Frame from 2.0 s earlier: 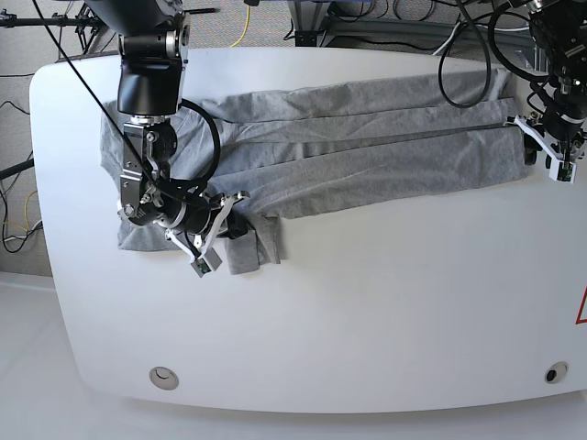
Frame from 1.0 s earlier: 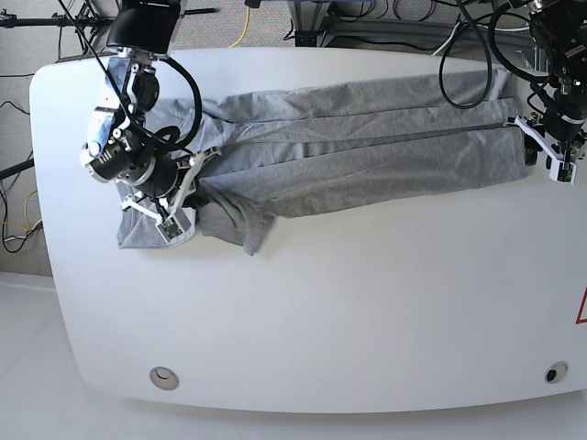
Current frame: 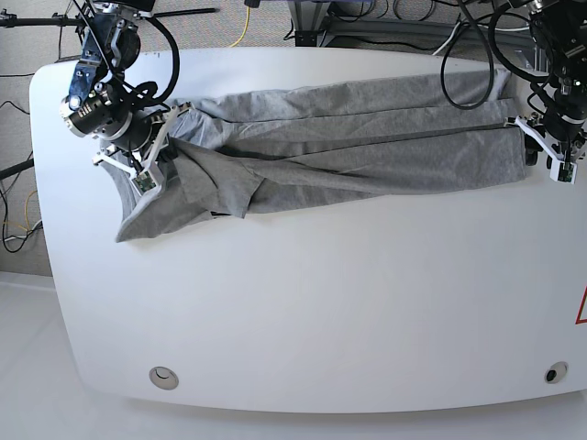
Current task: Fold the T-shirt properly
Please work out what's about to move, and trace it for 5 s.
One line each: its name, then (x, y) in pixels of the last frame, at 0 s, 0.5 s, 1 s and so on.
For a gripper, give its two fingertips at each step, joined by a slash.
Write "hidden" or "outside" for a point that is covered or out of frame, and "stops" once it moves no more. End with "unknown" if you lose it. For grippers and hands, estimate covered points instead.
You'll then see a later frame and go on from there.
robot's left gripper: (547, 170)/(531, 166) (547, 170)/(530, 167) (547, 169)/(531, 166) (547, 169)/(531, 166) (551, 181)/(533, 178) (501, 168)/(501, 168) (472, 148)/(472, 147) (472, 136)/(472, 136) (474, 155)/(473, 155) (477, 174)/(477, 174) (487, 172)/(486, 172)
robot's right gripper: (174, 158)/(173, 158) (164, 151)/(163, 151) (165, 139)/(165, 139) (166, 143)/(141, 155) (161, 175)/(141, 184) (200, 172)/(200, 172) (209, 160)/(209, 160) (208, 156)/(208, 156) (209, 154)/(209, 154) (203, 160)/(203, 160) (207, 167)/(207, 167)

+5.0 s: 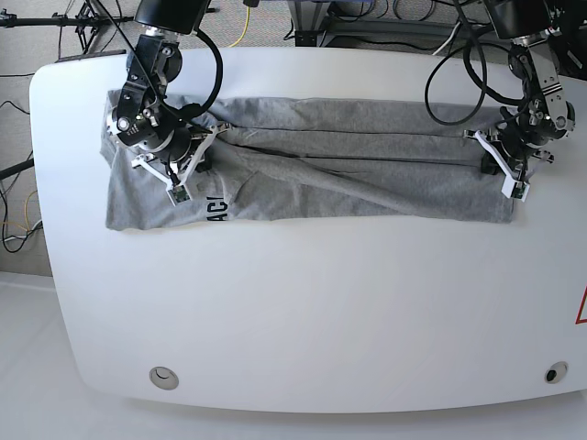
robot's left gripper: (487, 172)/(486, 172) (495, 186)/(495, 186) (531, 203)/(508, 196) (556, 167)/(523, 167) (548, 155)/(517, 157) (549, 169)/(516, 170) (552, 180)/(518, 180) (563, 196)/(531, 200) (554, 191)/(524, 200) (533, 170)/(507, 181) (515, 181)/(489, 189)
robot's right gripper: (207, 167)/(207, 167) (210, 166)/(210, 166) (227, 162)/(204, 171) stops

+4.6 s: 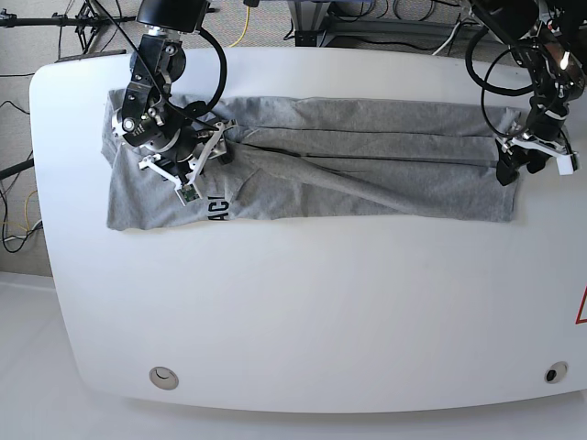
grey T-shirt: (296, 159) (296, 159) (296, 159) (295, 159) (294, 159) (290, 160) (275, 161) (260, 161) (246, 161) (235, 160) (234, 159)
robot's left gripper: (532, 171)/(507, 182) (509, 184)/(482, 191) (494, 183)/(467, 189) (482, 167)/(481, 167) (481, 174)/(479, 175) (438, 188)/(436, 188) (384, 193)/(382, 192) (339, 198)/(338, 197) (306, 191)/(305, 190) (253, 183)/(252, 182) (254, 176)/(253, 174)

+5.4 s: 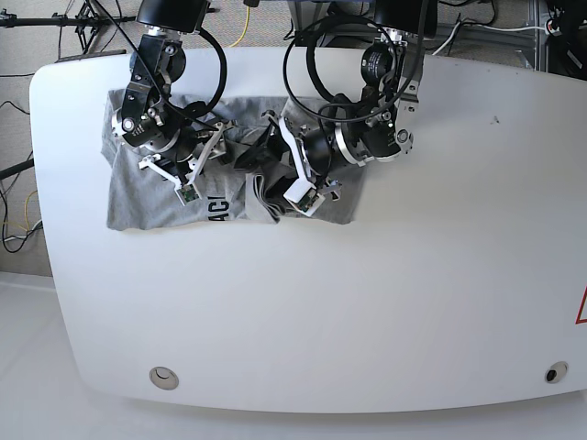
robot's left gripper: (261, 193)/(241, 171) (254, 188)/(228, 159) (286, 219)/(257, 189) (323, 220)/(307, 205) (325, 176)/(325, 175) (329, 172)/(329, 171) (327, 170)/(327, 170) (316, 155)/(316, 155) (279, 150)/(279, 150) (240, 139)/(240, 139) (246, 160)/(246, 160)
robot's right gripper: (227, 161)/(203, 170) (227, 161)/(203, 170) (227, 159)/(203, 168) (227, 159)/(203, 168) (227, 160)/(203, 169) (206, 174)/(182, 185) (191, 182)/(166, 193) (180, 177)/(154, 187) (173, 177)/(148, 187) stops

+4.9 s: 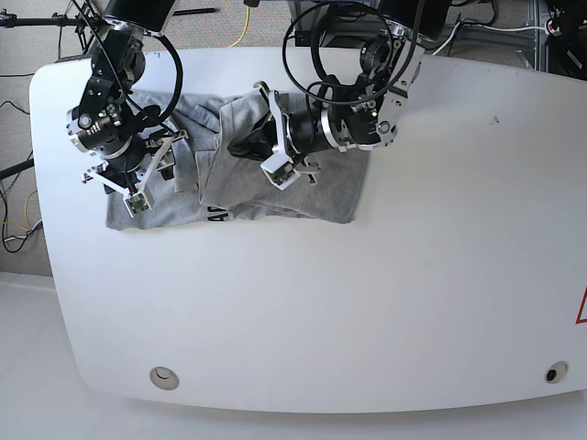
grey T-shirt: (234, 158) (234, 158) (233, 158) (230, 158) (230, 158) (232, 158) (233, 158) (236, 158) (238, 157) (243, 157) (261, 160)
robot's left gripper: (235, 153)/(235, 153) (306, 176)/(306, 176) (318, 168)/(318, 168) stops
robot's right gripper: (169, 178)/(143, 187) (165, 180)/(139, 190) (128, 181)/(102, 185) (100, 167)/(77, 164) (99, 162)/(79, 153) (105, 168)/(88, 157) (121, 169)/(105, 160) (153, 174)/(136, 167) (160, 170)/(156, 169) (161, 164)/(156, 164) (196, 187)/(191, 188)

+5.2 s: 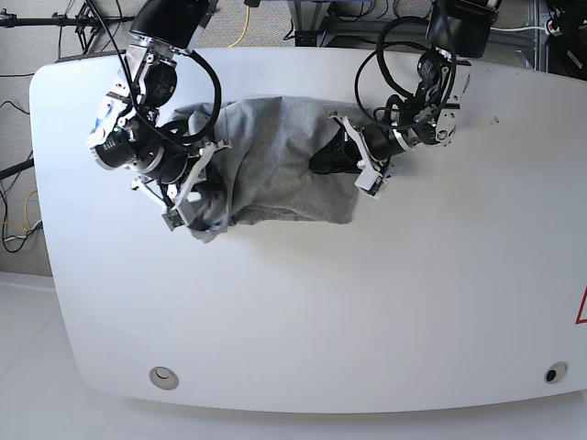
grey T-shirt: (271, 162) (283, 164) (296, 165) (309, 167) stops
robot's left gripper: (319, 169)/(319, 169) (319, 172)/(319, 172) (316, 174)/(316, 174) (316, 174)/(316, 174) (347, 193)/(347, 193) (368, 207)/(368, 207) (367, 203)/(367, 203) (417, 220)/(417, 220) (419, 208)/(419, 208) (411, 195)/(411, 195) (401, 192)/(401, 192)
robot's right gripper: (218, 187)/(213, 188) (265, 189)/(261, 191) (299, 183)/(295, 187) (317, 171)/(313, 175) (322, 159)/(302, 177) (335, 151)/(313, 174) (373, 151)/(353, 179) (372, 179)/(352, 208) (290, 251)/(263, 271) (225, 211)/(199, 228) (209, 208)/(182, 223)

